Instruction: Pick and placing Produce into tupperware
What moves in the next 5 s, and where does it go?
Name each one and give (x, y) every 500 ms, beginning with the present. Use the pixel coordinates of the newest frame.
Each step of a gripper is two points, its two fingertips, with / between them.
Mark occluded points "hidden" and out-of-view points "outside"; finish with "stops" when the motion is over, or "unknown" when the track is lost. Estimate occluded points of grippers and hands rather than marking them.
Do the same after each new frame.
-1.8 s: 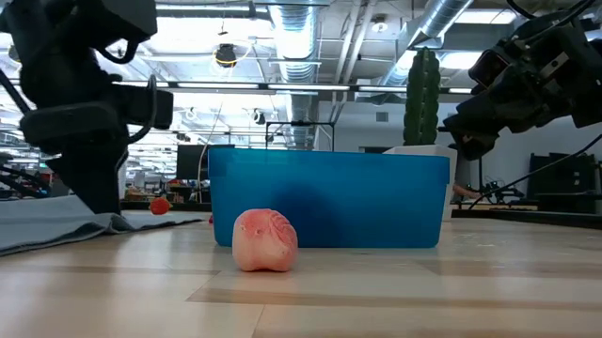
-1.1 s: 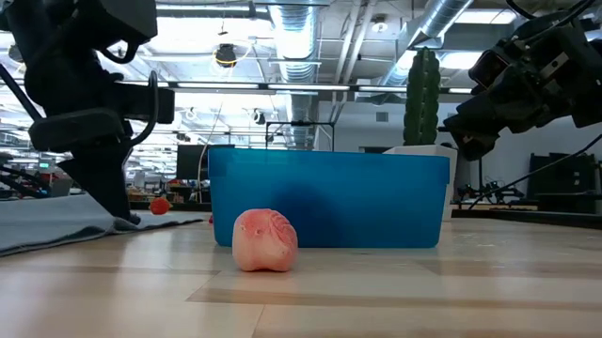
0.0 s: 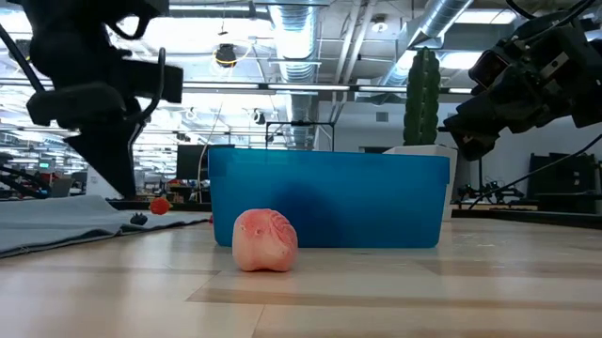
robot's left gripper: (134, 198)/(133, 198) (153, 194)/(149, 198) (150, 209)/(147, 213) (143, 217)/(141, 221) (142, 220)/(141, 221) (147, 220)/(147, 220) (154, 192)/(154, 192) (124, 212)/(121, 215) (134, 219)/(124, 226) (142, 223)/(137, 225) (138, 220)/(137, 221)

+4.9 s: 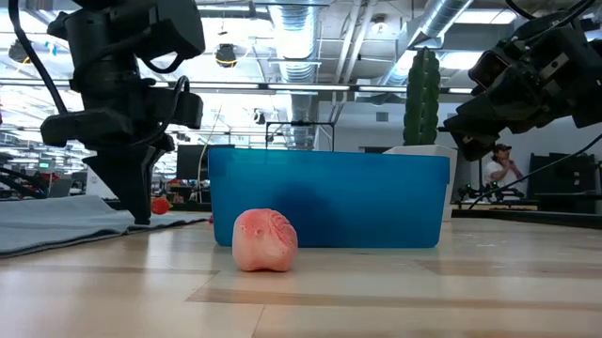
small dark berry: (142, 221) (133, 219) (131, 219) (131, 219) hidden hidden hidden hidden (186, 69) hidden hidden
robot's left gripper: (142, 221)/(142, 221) (149, 180)/(149, 180) (126, 187)/(124, 187) (132, 210)/(122, 208) (129, 222)/(122, 224) (128, 222)/(126, 222) (173, 155)/(172, 154) (197, 1)/outside (189, 71)/(189, 65) (188, 71)/(187, 66) (247, 67)/(246, 64)

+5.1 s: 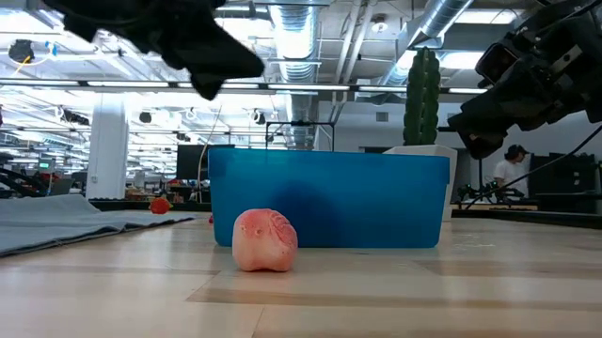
pink toy fruit: (264, 240) (264, 240) (264, 240) (264, 240) (264, 240) (264, 240) (303, 247) (399, 265) (459, 272) (519, 279) (530, 281)
blue plastic container: (327, 199) (327, 199) (327, 199) (327, 199) (327, 199) (327, 199) (327, 199) (327, 199) (320, 198) (313, 197) (311, 197)
robot's left gripper: (262, 69)/(260, 66) (289, 162)/(289, 158) (306, 151)/(306, 142) (274, 49)/(256, 12) (264, 99)/(242, 66) (270, 163)/(254, 159) (261, 187)/(244, 190) (268, 229)/(250, 244) (283, 190)/(248, 176) (395, 197)/(396, 192) (469, 173)/(500, 166)
robot's right gripper: (461, 109)/(448, 123) (462, 107)/(449, 121) (481, 69)/(462, 85) (478, 68)/(460, 84) (476, 73)/(459, 88) (477, 77)/(460, 92) (477, 77)/(460, 92) (477, 78)/(461, 93) (477, 78)/(460, 93) (477, 79)/(460, 94) (475, 84)/(459, 99)

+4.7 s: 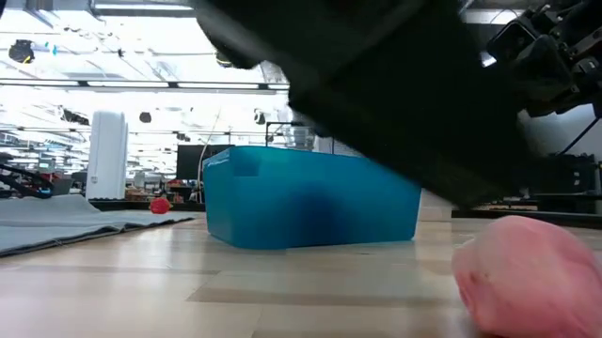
pink toy fruit: (530, 281) (530, 281) (530, 281) (530, 281) (524, 274) (473, 111) (314, 24) (258, 20) (244, 56) (256, 100) hidden
robot's left gripper: (473, 204)/(504, 194) (461, 218)/(490, 223) (498, 194)/(583, 178) (518, 256)/outside (533, 294)/(590, 316) (481, 140)/(495, 132) (325, 33)/(324, 33) (261, 28)/(260, 24) (252, 51)/(247, 37) (260, 113)/(260, 101) (293, 149)/(295, 139)

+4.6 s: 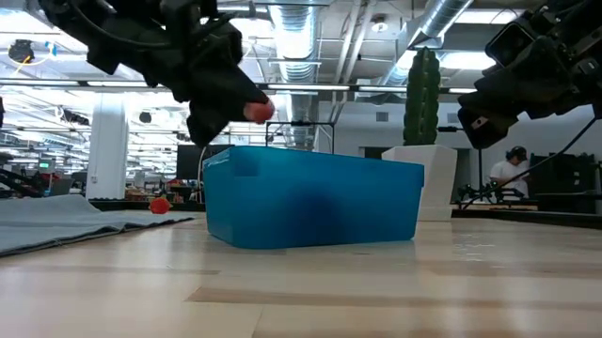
robot's left gripper: (267, 116)/(267, 104) (301, 141)/(303, 131) (305, 135)/(305, 114) (258, 45)/(247, 19) outside (166, 24)/(135, 3) (171, 46)/(146, 28) (170, 46)/(145, 28) (169, 50)/(144, 32) stops
robot's right gripper: (475, 87)/(459, 101) (476, 89)/(460, 104) (467, 77)/(452, 91) (398, 55)/(394, 65) (327, 113)/(332, 120) (310, 174)/(319, 178) (291, 194)/(301, 198) (294, 204)/(304, 207) (297, 203)/(307, 207) (293, 202)/(303, 206) (287, 200)/(297, 204)

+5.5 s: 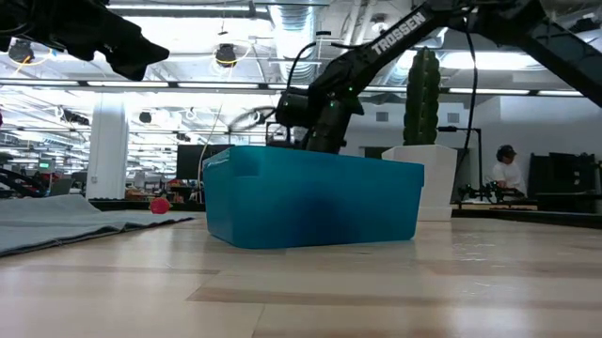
red cherry: hidden (209, 220) hidden (285, 146) (265, 67) hidden hidden (313, 132) hidden hidden hidden
robot's left gripper: (169, 53)/(143, 34) (168, 56)/(142, 37) (167, 57)/(141, 38) (167, 57)/(142, 37) (150, 1)/outside (144, 33)/(120, 8) (149, 55)/(137, 33) (152, 84)/(146, 66) (153, 95)/(149, 79) (152, 99)/(157, 82) (152, 102)/(157, 85)
robot's right gripper: (295, 215)/(305, 219) (294, 217)/(300, 219) (300, 217)/(300, 217) (293, 158)/(293, 158) (281, 83)/(281, 83) (308, 31)/(308, 31) (357, 9)/(357, 9) (327, 160)/(327, 161) (338, 177)/(341, 182) (310, 136)/(316, 148) (284, 107)/(294, 123)

